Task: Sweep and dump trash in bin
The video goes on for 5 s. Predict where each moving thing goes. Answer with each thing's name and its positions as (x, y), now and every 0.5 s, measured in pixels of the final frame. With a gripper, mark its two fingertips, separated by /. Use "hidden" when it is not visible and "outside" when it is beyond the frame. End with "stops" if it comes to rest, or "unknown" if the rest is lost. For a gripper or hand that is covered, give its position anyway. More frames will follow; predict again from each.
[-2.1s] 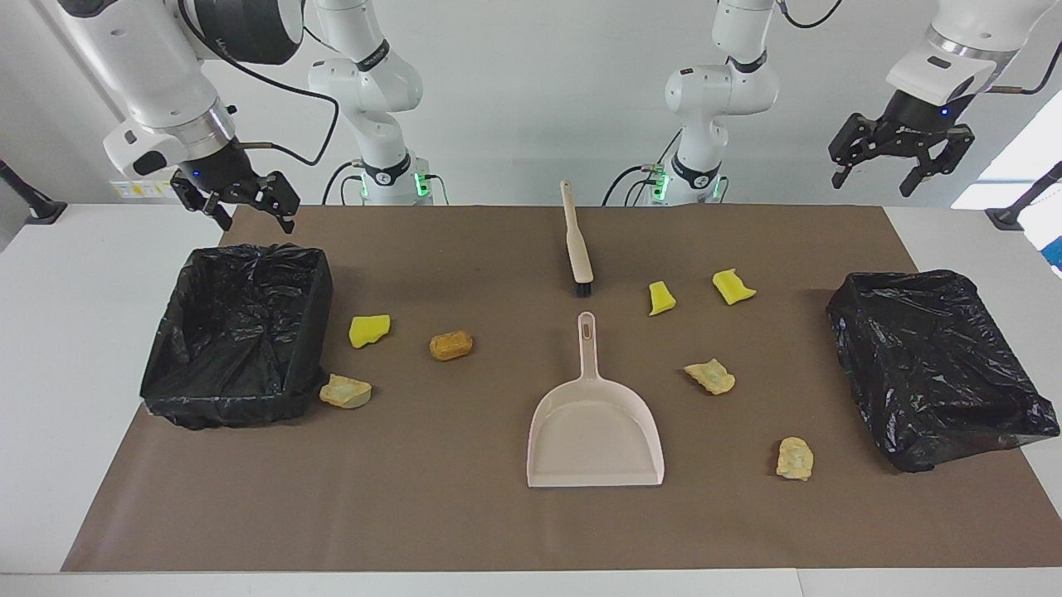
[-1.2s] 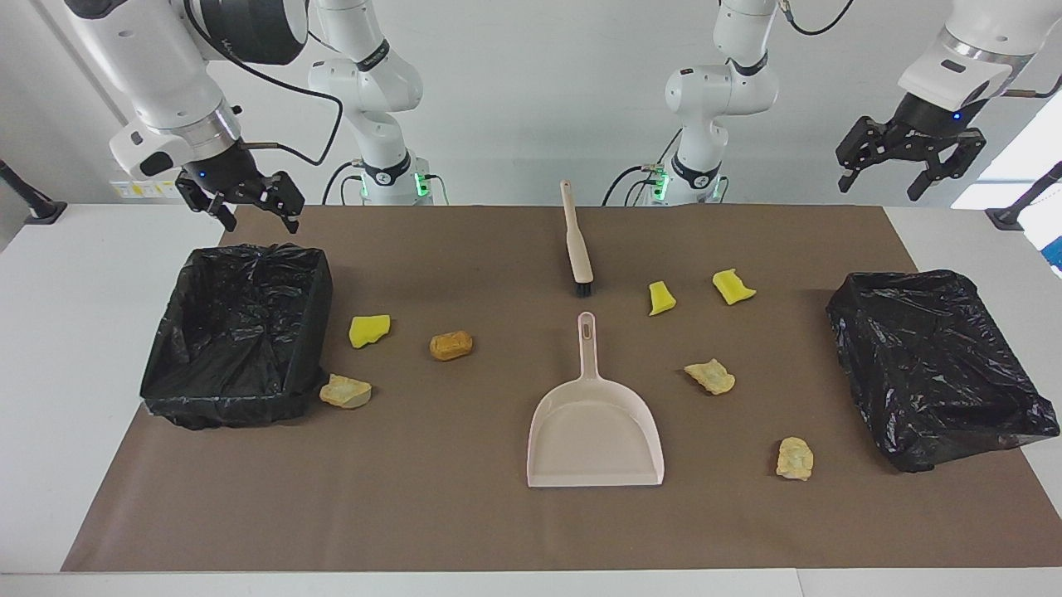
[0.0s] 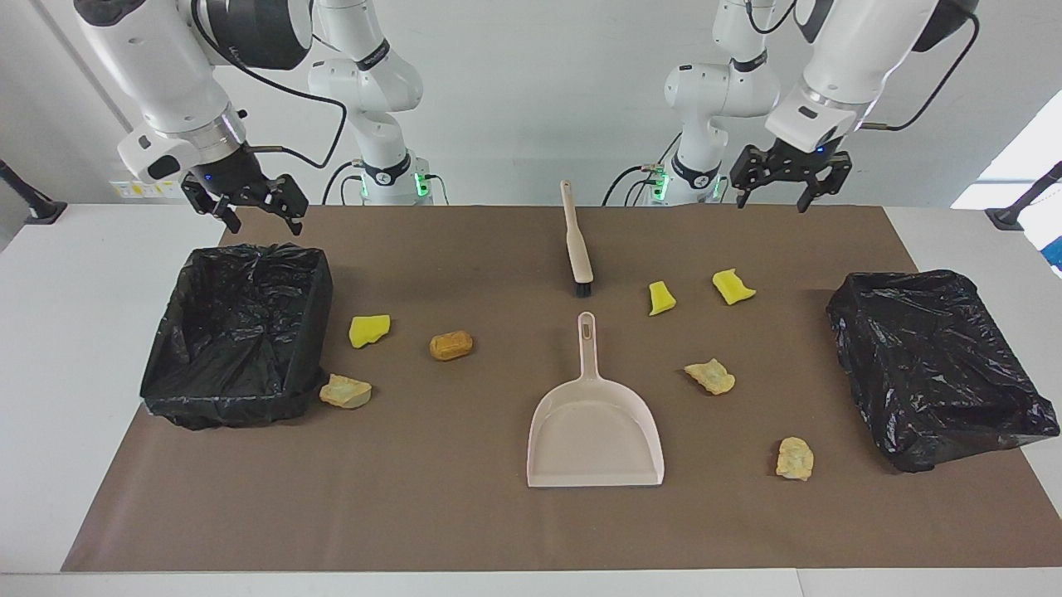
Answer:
beige hand brush: (576, 242) (576, 242) (576, 242) (576, 242) (576, 242) (577, 244) (598, 253) (656, 279) (716, 300) (740, 266) (744, 242)
small yellow sponge piece: (660, 298) (660, 298) (660, 298) (660, 298) (660, 298) (660, 298) (663, 299) (672, 302) (723, 342) (724, 355) (724, 355)
robot's left gripper: (744, 205)/(800, 208) (649, 216)/(699, 218) (587, 217)/(630, 218) (557, 211)/(596, 212) (556, 215)/(593, 216) (568, 219)/(579, 220) (591, 221)/(601, 221) (649, 245)/(661, 246) (715, 275)/(727, 276) (731, 234)/(743, 231) (722, 213)/(731, 206)
robot's right gripper: (240, 229)/(296, 232) (250, 233)/(306, 234) (276, 237)/(332, 235) (310, 251)/(366, 246) (357, 279)/(411, 274) (360, 281)/(413, 276) (374, 282)/(426, 277) (416, 294)/(468, 289) (471, 330)/(521, 326) (552, 351)/(599, 351) (572, 356)/(611, 354)

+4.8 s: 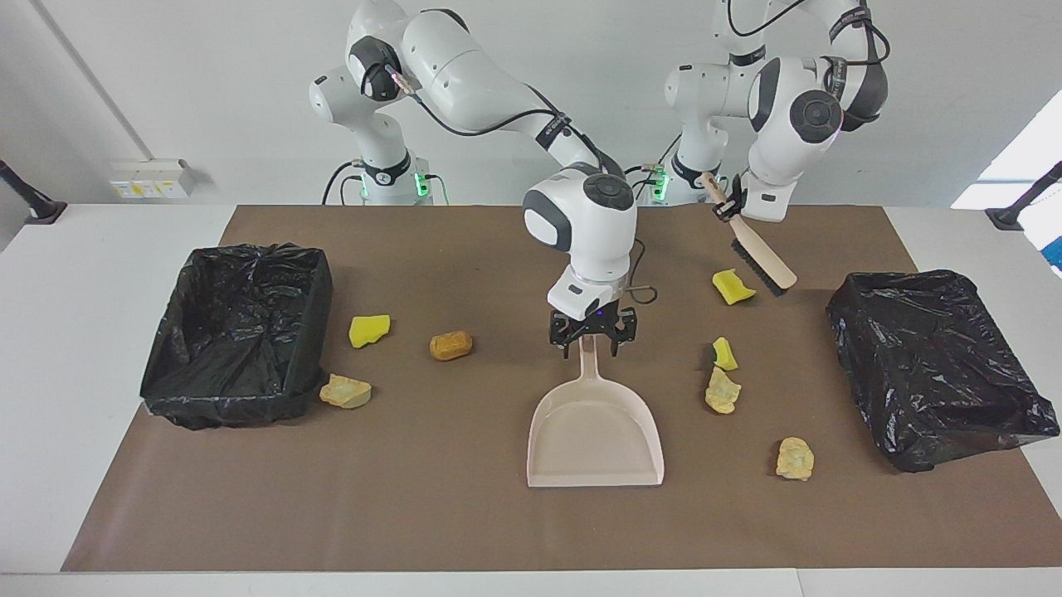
beige hand brush: (750, 239) (736, 248) (731, 277) (744, 312) (786, 334) (823, 403) (842, 438) (815, 423) (784, 390) (757, 367) (699, 355)
pale pink dustpan: (594, 425) (594, 425) (592, 423) (579, 423) (561, 427) (554, 408) (547, 389) (551, 372) (562, 365) stops
small yellow sponge piece: (724, 355) (724, 355) (712, 359) (694, 359) (692, 357) (692, 357) (692, 357) (692, 357) (692, 357) (686, 355) (639, 343)
yellow and green sponge piece: (732, 287) (732, 288) (730, 318) (728, 353) (728, 353) (728, 353) (728, 353) (728, 353) (728, 353) (720, 351) (665, 334)
pale bread chunk: (722, 391) (722, 391) (717, 392) (712, 393) (712, 393) (712, 393) (712, 393) (711, 393) (706, 390) (697, 387) (641, 381)
pale bread chunk: (795, 458) (795, 458) (795, 458) (795, 458) (795, 458) (795, 458) (792, 455) (778, 441) (752, 406) (731, 385) (674, 375)
robot's left gripper: (726, 219)/(735, 213) (707, 217)/(715, 210) (698, 262)/(706, 256) (714, 289)/(724, 283) (762, 300)/(775, 298) (817, 358)/(831, 359) (839, 398)/(854, 402) (826, 385)/(840, 392) (791, 349)/(804, 355) (752, 324)/(765, 325) (698, 318)/(710, 320)
robot's right gripper: (567, 356)/(611, 354) (574, 355)/(605, 354) (580, 348)/(596, 347) (553, 341)/(569, 339) (508, 352)/(524, 345) (482, 363)/(491, 350) (467, 375)/(471, 360) (474, 365)/(476, 350) (493, 365)/(493, 351) stops

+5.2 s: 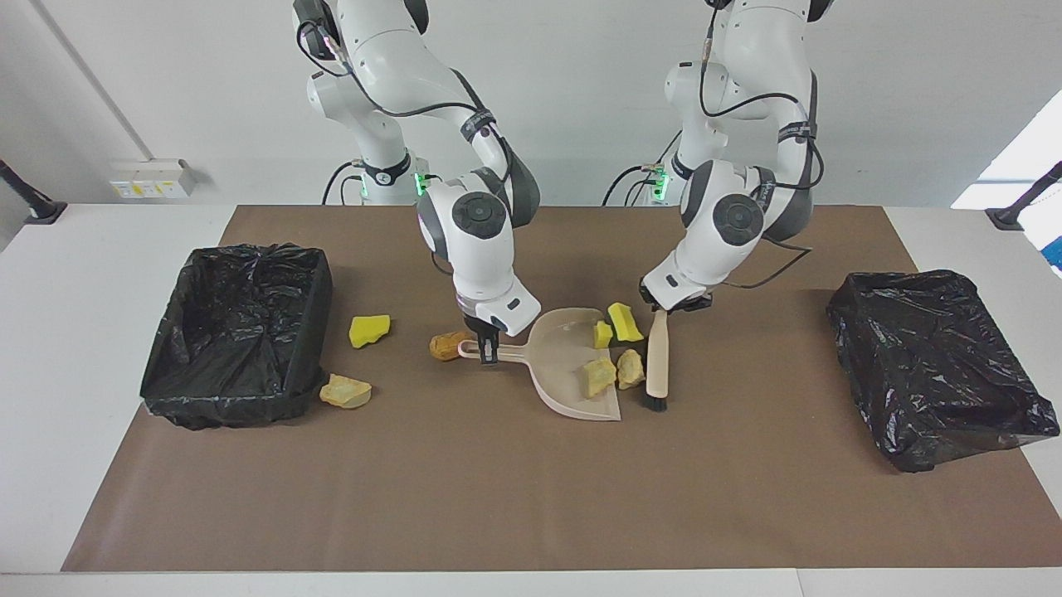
beige hand brush: (657, 350) (617, 339) (613, 328) (625, 305) (622, 268) (592, 241) (579, 230) stops
pale pink dustpan: (568, 362) (568, 362) (566, 362) (560, 365) (535, 374) (465, 369) (368, 349) (264, 325) (204, 304) (177, 282) (166, 268)
small yellow sponge piece: (602, 333) (580, 339) (567, 342) (562, 344) (540, 353) (474, 345) (382, 322) (281, 299) (230, 284) (216, 269) (254, 293)
yellow and green sponge piece: (624, 322) (587, 322) (571, 323) (565, 327) (543, 336) (481, 327) (392, 306) (293, 284) (242, 269) (229, 253) (263, 278)
pale bread chunk: (599, 376) (572, 384) (565, 386) (560, 390) (537, 400) (467, 398) (371, 378) (263, 352) (223, 347) (238, 355) (234, 366)
pale bread chunk: (631, 368) (592, 365) (580, 364) (575, 366) (554, 376) (490, 371) (400, 348) (297, 325) (257, 327) (270, 342) (272, 348)
robot's left gripper: (655, 310)/(667, 312) (618, 302)/(629, 304) (592, 297)/(604, 297) (609, 263)/(621, 262) (606, 234)/(617, 233) (574, 213)/(584, 212) (567, 205)/(577, 204) (566, 206)/(577, 205) (554, 212)/(587, 210) (604, 254)/(649, 254) (695, 241)/(749, 243)
robot's right gripper: (489, 365)/(489, 351) (489, 365)/(489, 351) (487, 364)/(487, 350) (486, 365)/(485, 351) (455, 378)/(455, 363) (376, 370)/(378, 354) (272, 348)/(277, 331) (147, 322)/(153, 306) (71, 293)/(78, 277) (55, 260)/(62, 242) (49, 235)/(56, 217)

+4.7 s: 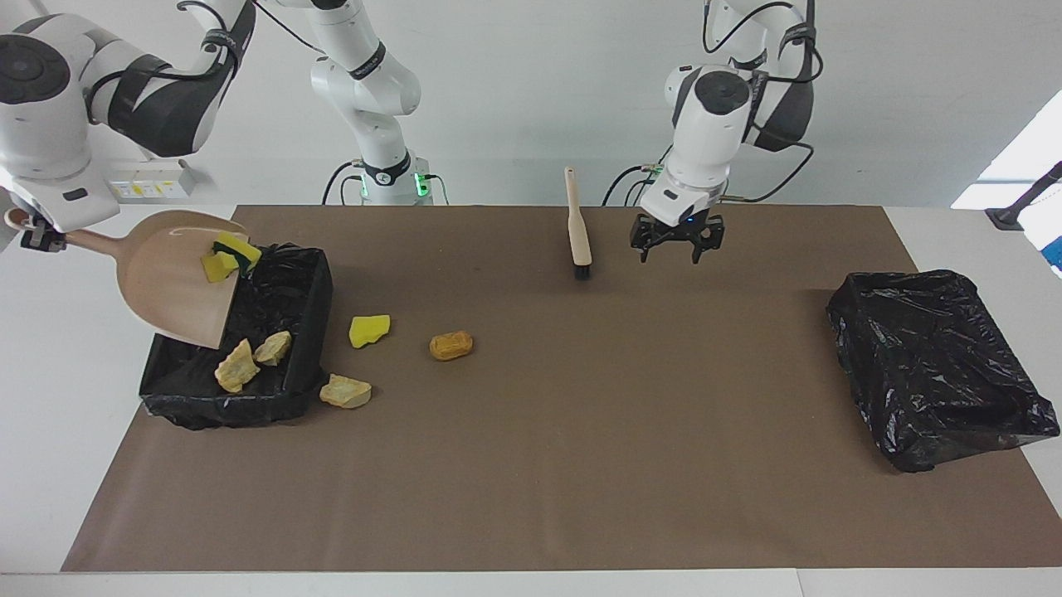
pale pink dustpan: (169, 272) (163, 264) (207, 285) (322, 327) (430, 378) (518, 405) (573, 425) (590, 424) stops
small yellow sponge piece: (219, 267) (280, 312) (284, 315) hidden (284, 315) stops
yellow and green sponge piece: (237, 254) (282, 296) stops
robot's left gripper: (646, 260)/(694, 261) (725, 217)/(783, 220) (764, 199)/(827, 203) (777, 202)/(841, 206) (818, 203)/(883, 208) (835, 203)/(900, 206) (836, 203)/(901, 205) (832, 202)/(897, 206) (831, 202)/(896, 206) (833, 210)/(900, 214) (769, 288)/(833, 294)
robot's right gripper: (56, 245)/(64, 227) (46, 229)/(54, 211) (100, 245)/(111, 229) (231, 277)/(244, 263) (359, 326)/(373, 315) (478, 346)/(493, 339) (542, 350)/(558, 348) (572, 348)/(587, 347) (560, 332)/(606, 332) (546, 274)/(594, 276) (563, 222)/(606, 223)

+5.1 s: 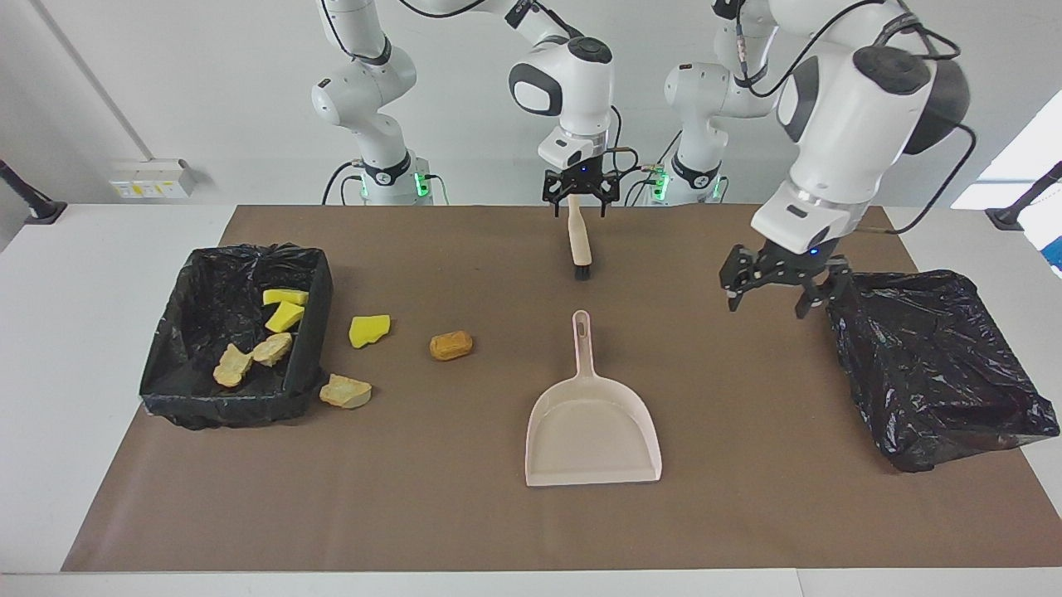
beige hand brush: (577, 227) (577, 227) (577, 227) (573, 227) (561, 235) (531, 248) (460, 274) (358, 322) (346, 350) (424, 331) (421, 311)
pale pink dustpan: (592, 423) (592, 423) (592, 423) (592, 423) (591, 427) (599, 425) (632, 395) (631, 360) (608, 342) stops
pale bread chunk: (345, 391) (345, 391) (345, 391) (345, 391) (345, 391) (345, 391) (345, 391) (345, 391) (350, 395) (418, 376) (468, 366)
brown bread nugget: (451, 345) (451, 345) (451, 345) (451, 345) (451, 345) (451, 345) (451, 345) (451, 345) (451, 345) (453, 345) (486, 338)
robot's left gripper: (739, 306)/(801, 312) (623, 361)/(678, 366) (575, 371)/(624, 375) (561, 372)/(608, 375) (568, 376)/(601, 379) (594, 377)/(611, 380) (669, 349)/(682, 360) (675, 331)/(683, 345) (649, 313)/(655, 326) stops
robot's right gripper: (559, 216)/(601, 216) (557, 196)/(594, 198) (558, 199)/(586, 200) (569, 201)/(579, 201) (563, 206)/(573, 206) (527, 214)/(538, 215) (466, 228)/(478, 229) (363, 277)/(376, 278) (341, 314)/(354, 315) (417, 295)/(429, 294) (412, 266)/(425, 265)

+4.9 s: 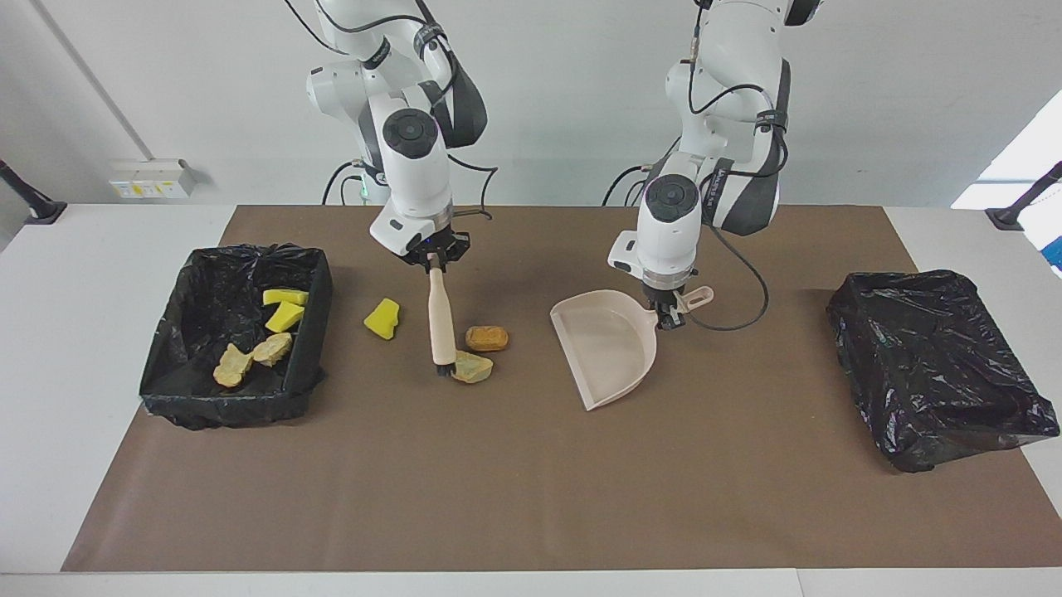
beige hand brush: (440, 313) (373, 301) (351, 279) (384, 293) (436, 308) (462, 325) (535, 302) (546, 307) (537, 320) (529, 333) (568, 319)
yellow sponge piece: (383, 318) (383, 318) (384, 318) (396, 322) (453, 335) (484, 345) (565, 333) (586, 330) (588, 330) (591, 330) (603, 322)
pale bread chunk: (468, 366) (470, 365) (470, 365) (470, 365) (477, 370) (488, 381) (507, 387) (524, 380) (541, 369) (557, 358) (588, 336)
brown bread nugget: (486, 338) (486, 338) (486, 338) (486, 338) (487, 338) (514, 338) (587, 312) (606, 306) (609, 306) (612, 307) (631, 316)
robot's right gripper: (429, 271)/(442, 270) (381, 257)/(394, 260) (366, 240)/(377, 244) (396, 255)/(407, 258) (437, 268)/(449, 269) (459, 287)/(471, 286) (525, 269)/(537, 267) (521, 255)/(533, 253) (435, 302)/(448, 301) (489, 306)/(501, 303) (542, 286)/(552, 280)

